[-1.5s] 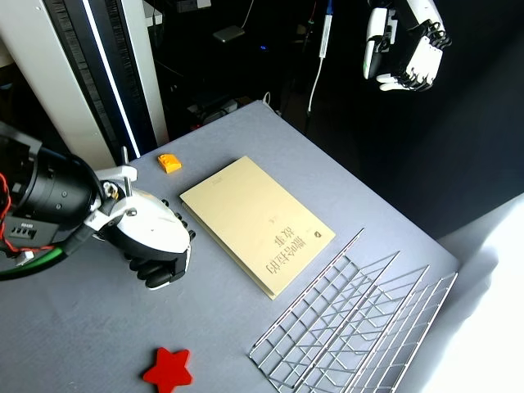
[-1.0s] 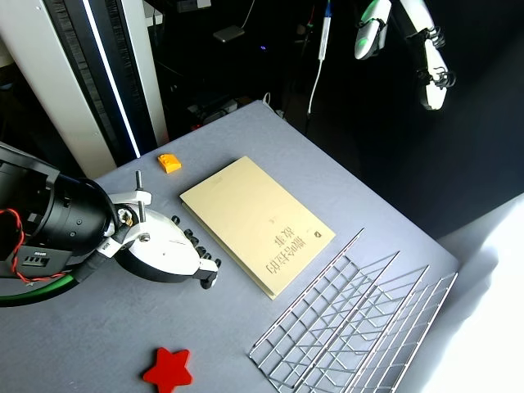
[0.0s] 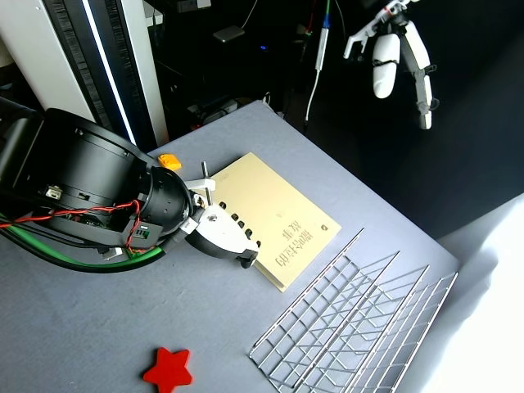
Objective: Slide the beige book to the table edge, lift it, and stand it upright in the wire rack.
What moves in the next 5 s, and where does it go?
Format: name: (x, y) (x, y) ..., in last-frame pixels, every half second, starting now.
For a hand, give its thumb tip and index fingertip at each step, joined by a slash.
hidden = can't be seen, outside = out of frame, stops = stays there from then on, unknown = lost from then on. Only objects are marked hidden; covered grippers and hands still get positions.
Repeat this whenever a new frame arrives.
beige book: (264, 216) (275, 206) (285, 197) (291, 191) (298, 184) (303, 178) (310, 170) (315, 165) (320, 161) stops
left robot hand: (202, 213)/(223, 226) (219, 202)/(236, 217) (235, 192)/(250, 208) (243, 184)/(256, 200) (250, 172)/(260, 188) (254, 162)/(262, 178) (262, 152)/(271, 167) (267, 146)/(275, 161) (273, 138)/(282, 154) (276, 136)/(285, 152) (267, 148)/(280, 165)
right robot hand: (382, 97)/(426, 129) (381, 103)/(408, 133) (380, 109)/(391, 138) (365, 124)/(372, 146) (376, 133)/(370, 150) (401, 135)/(375, 152) (397, 138)/(373, 155) (384, 139)/(374, 157) (377, 142)/(374, 159) (379, 149)/(377, 164) (378, 151)/(376, 166)

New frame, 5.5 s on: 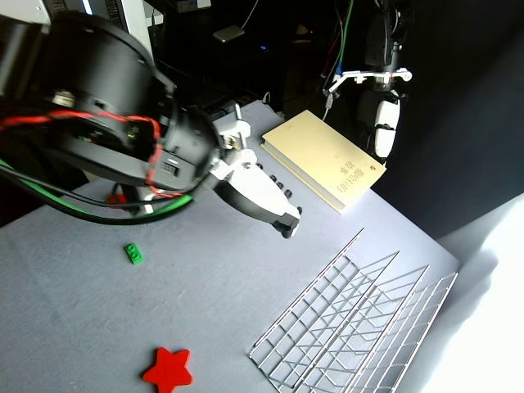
beige book: (323, 160) (323, 160) (323, 160) (323, 160) (323, 160) (322, 160) (321, 160) (321, 160) (323, 158) (326, 154) (360, 156)
left robot hand: (240, 178)/(264, 198) (229, 208)/(267, 235) (223, 220)/(269, 268) (222, 217)/(266, 270) (222, 214)/(263, 268) (225, 212)/(264, 270) (220, 211)/(258, 272) (203, 206)/(242, 262) (186, 203)/(226, 258) (169, 201)/(212, 256) (164, 205)/(205, 264)
right robot hand: (382, 156)/(378, 169) (370, 162)/(373, 170) (365, 166)/(371, 171) (360, 163)/(370, 171) (356, 161)/(368, 170) (352, 161)/(366, 171) (350, 163)/(364, 172) (350, 162)/(364, 171) (351, 161)/(368, 170) (352, 159)/(372, 168) (379, 155)/(403, 165)

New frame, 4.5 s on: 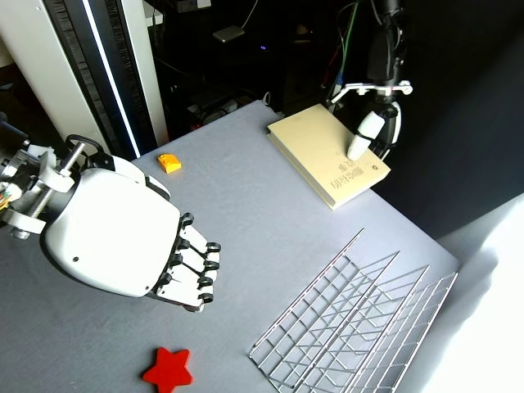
beige book: (327, 154) (364, 157) (401, 159) (438, 162) (449, 148) (459, 134) (459, 128) (444, 144) (434, 166) (432, 190) (427, 212)
left robot hand: (167, 201)/(210, 256) (163, 205)/(205, 265) (159, 210)/(199, 274) (156, 214)/(193, 283) (151, 217)/(188, 286) (148, 219)/(183, 288) (148, 219)/(184, 289) (149, 221)/(183, 292) (143, 231)/(178, 305) stops
right robot hand: (352, 159)/(373, 168) (382, 154)/(407, 165) (412, 150)/(441, 161) (441, 146)/(475, 158) (454, 120)/(494, 146) (466, 92)/(512, 132) (470, 64)/(517, 121) (446, 91)/(501, 153) (427, 123)/(486, 184) (426, 145)/(492, 195) (417, 167)/(492, 208)

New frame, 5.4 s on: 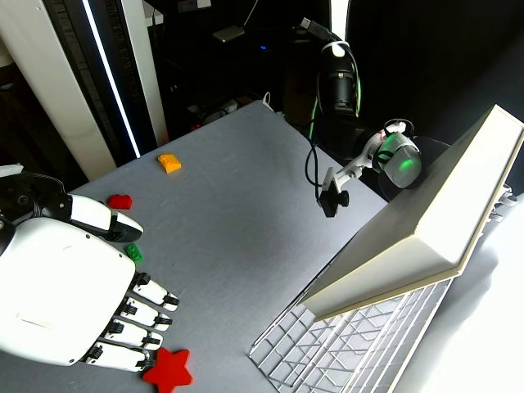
beige book: (419, 224) (408, 246) (418, 260) (403, 264) (389, 267) (378, 272) (366, 277) (358, 283) (365, 293) (357, 282) (359, 284)
left robot hand: (143, 233)/(177, 307) (141, 232)/(175, 307) (140, 233)/(176, 308) (142, 231)/(178, 306) (145, 229)/(181, 305) (148, 229)/(185, 304) (151, 228)/(189, 303) (153, 228)/(192, 302) (152, 228)/(191, 301) (149, 228)/(188, 300) (146, 232)/(183, 298)
right robot hand: (409, 180)/(479, 228) (397, 204)/(467, 244) (411, 214)/(473, 250) (397, 219)/(463, 252) (383, 224)/(452, 254) (405, 206)/(473, 257) (428, 189)/(495, 260) (450, 169)/(514, 258) (472, 139)/(522, 233) (468, 117)/(521, 195) (425, 110)/(490, 151)

